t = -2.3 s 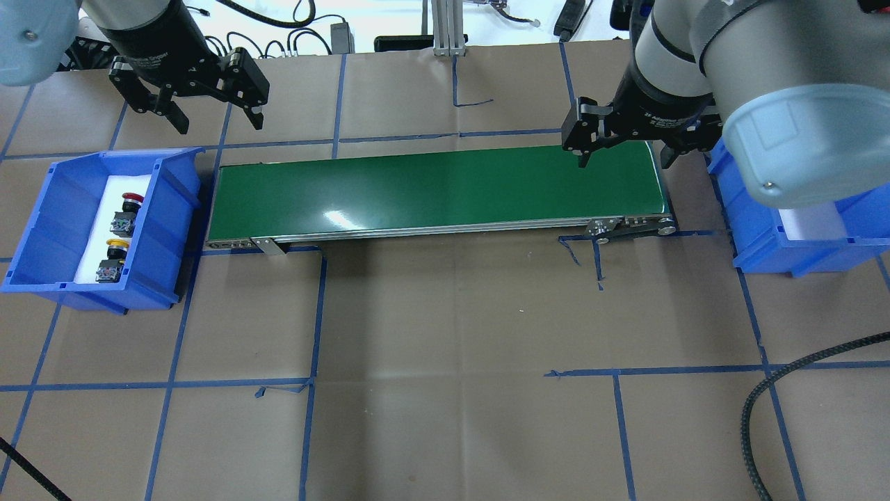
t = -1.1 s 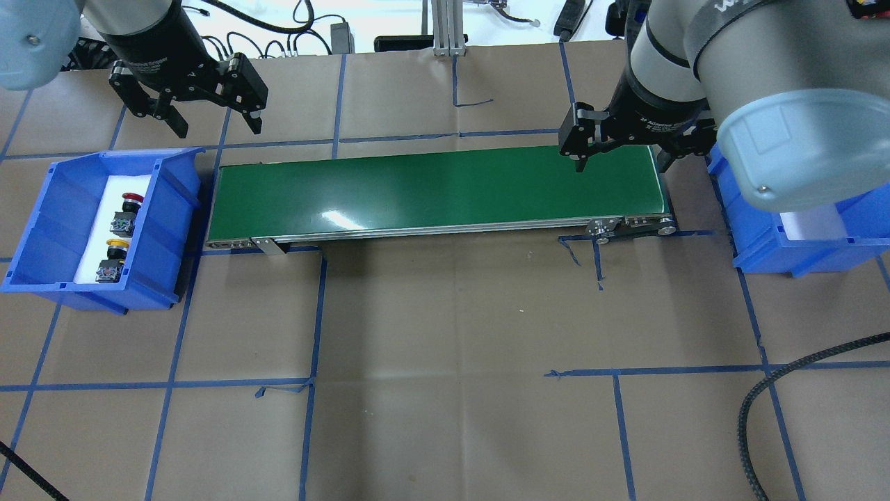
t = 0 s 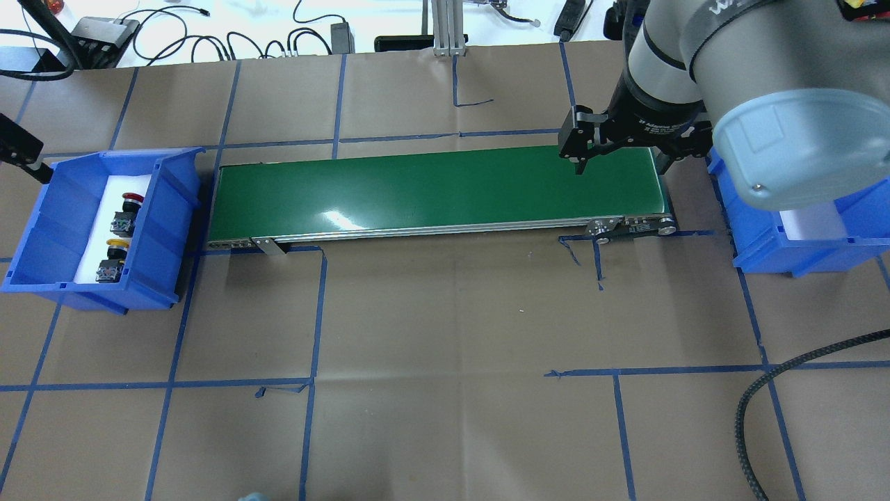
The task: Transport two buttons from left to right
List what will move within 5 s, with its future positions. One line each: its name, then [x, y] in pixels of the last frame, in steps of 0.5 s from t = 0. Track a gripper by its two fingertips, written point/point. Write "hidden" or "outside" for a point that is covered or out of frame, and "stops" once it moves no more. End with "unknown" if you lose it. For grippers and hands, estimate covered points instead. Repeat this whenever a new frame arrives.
yellow-capped push button: [113, 260] [113, 260] [113, 260] [113, 260] [113, 260] [113, 260] [113, 260] [86, 240] [59, 218] [91, 185] [152, 146]
robot's left gripper: outside/[46, 180] outside/[35, 214] [9, 234]/[63, 231] [53, 258]/[104, 257] [74, 264]/[122, 263] [85, 264]/[131, 263] [95, 267]/[136, 267] [110, 267]/[130, 266] [69, 237]/[91, 236] [18, 185]/[42, 183] [109, 136]/[133, 134]

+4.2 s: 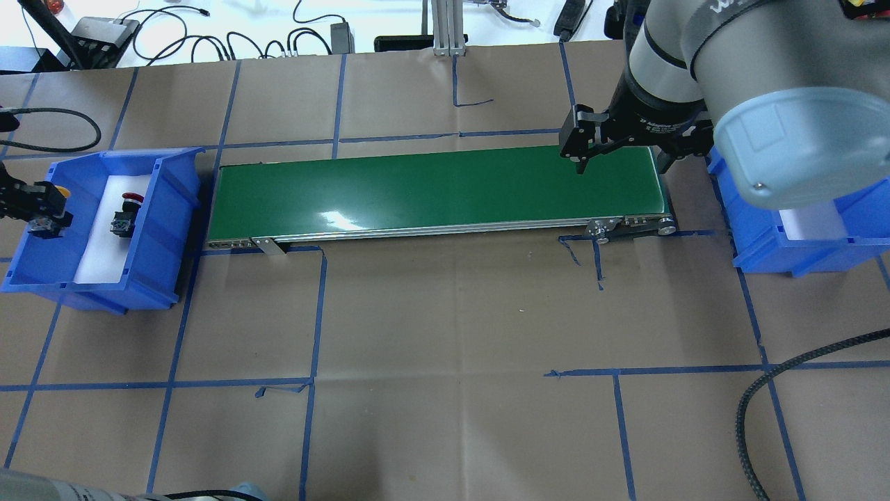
yellow-capped push button: [50, 212] [111, 173] [171, 134] [209, 141] [238, 167] [260, 184] [272, 188] [283, 187] [294, 185] [308, 185] [319, 184]
robot's left gripper: [47, 223]/[70, 221] [30, 165]/[54, 164] [152, 131]/[176, 129] [225, 154]/[248, 152] [246, 182]/[268, 181] [251, 192]/[273, 191] [229, 171]/[278, 168] [186, 124]/[242, 120] [139, 100]/[197, 98] [42, 118]/[96, 118] [10, 143]/[62, 141]

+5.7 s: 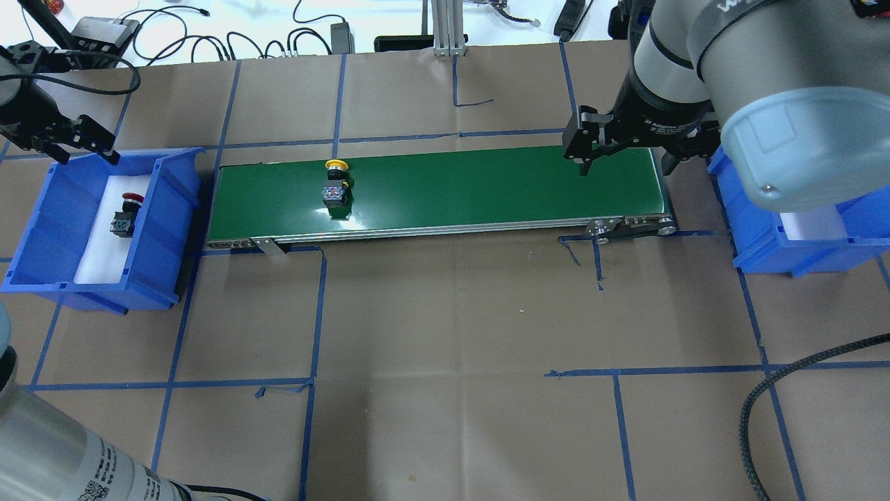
yellow-capped push button: [335, 184] [348, 182] [357, 182] [370, 181] [382, 180] [394, 178] [405, 178] [416, 177] [429, 176] [441, 175] [454, 174]
red-capped push button: [127, 214] [127, 214] [127, 214] [123, 212] [94, 194] [66, 177] [58, 158] [112, 144] [181, 144] [222, 163] [245, 186]
robot's left gripper: [67, 159]/[114, 160] [95, 185]/[139, 186] [111, 209]/[154, 210] [121, 211]/[146, 211] [106, 200]/[126, 199] [62, 176]/[83, 174] [42, 157]/[65, 155] [104, 142]/[128, 138] [182, 141]/[206, 137] [214, 162]/[236, 157] [235, 186]/[256, 182]

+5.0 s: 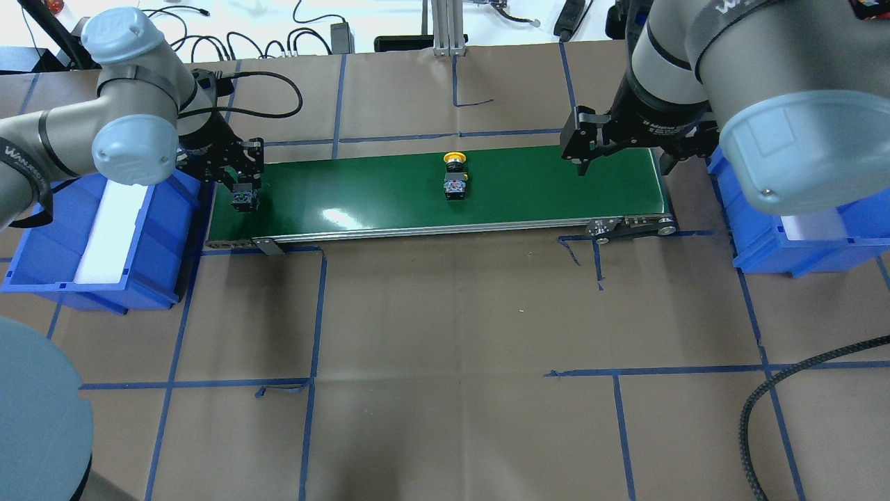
yellow-capped push button: [455, 174] [467, 173] [480, 173] [492, 172] [506, 171] [519, 170] [531, 169] [543, 169] [556, 168] [568, 167] [579, 166]
red-capped push button: [246, 186] [253, 192] [262, 193] [274, 192] [286, 191] [299, 191] [312, 190] [324, 190] [336, 188] [348, 188] [360, 187]
robot's left gripper: [236, 186]/[257, 183] [238, 188]/[259, 185] [205, 163]/[256, 154] [181, 129]/[238, 119] [199, 116]/[261, 110] [201, 148]/[265, 144] [197, 159]/[263, 154] stops
robot's right gripper: [584, 167]/[659, 168] [585, 168]/[660, 168] [586, 168]/[661, 169] [585, 168]/[661, 169] [585, 169]/[660, 170] [584, 170]/[659, 170] [582, 170]/[656, 171] [567, 155]/[633, 154] [565, 141]/[623, 142] [563, 158]/[616, 159] [558, 172]/[608, 174]

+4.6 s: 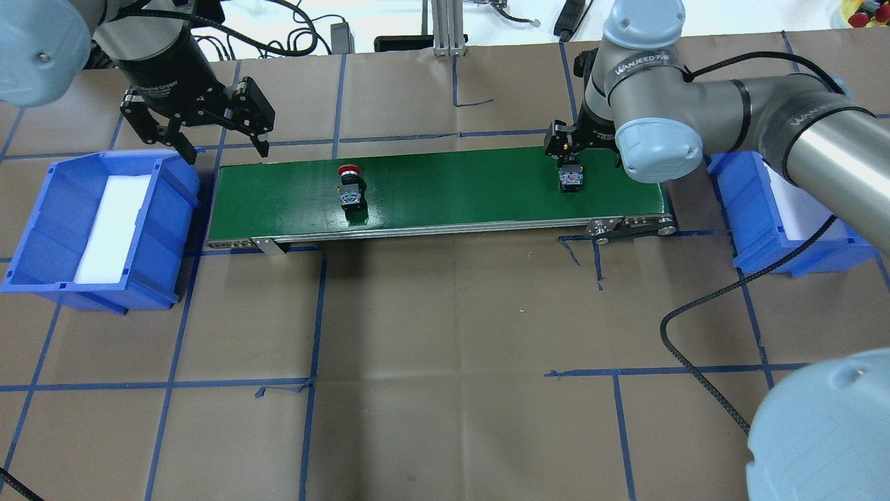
yellow-capped push button: [570, 167] [581, 166] [603, 158] [664, 130] [783, 130] [828, 163] [809, 192] [797, 210] [792, 214] stops
red-capped push button: [350, 188] [363, 187] [375, 186] [386, 185] [398, 184] [409, 184] [421, 183] [433, 182] [444, 181] [457, 181] [469, 180]
robot's right gripper: [562, 161]/[615, 162] [558, 174]/[607, 175] [581, 172]/[605, 173] [649, 134]/[674, 136] [799, 133]/[827, 132] [821, 173]/[845, 171] [790, 212]/[812, 210] [784, 224]/[807, 222] [779, 218]/[822, 215] [815, 168]/[875, 165] [815, 117]/[881, 119]

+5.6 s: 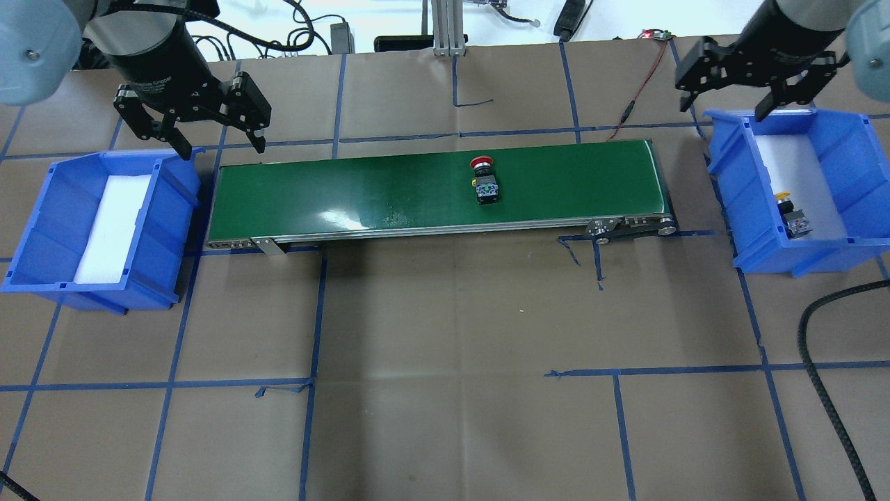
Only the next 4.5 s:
red-capped push button: [484, 180] [497, 178] [510, 177] [523, 177] [538, 175] [551, 175] [565, 174] [583, 170] [629, 138] [656, 118]
robot's right gripper: [686, 106]/[755, 115] [634, 136]/[703, 140] [624, 145]/[689, 149] [608, 152]/[669, 157] [580, 157]/[637, 162] [562, 163]/[616, 166] [555, 171]/[605, 174] [557, 180]/[601, 182] [590, 166]/[612, 166] [711, 102]/[738, 101]

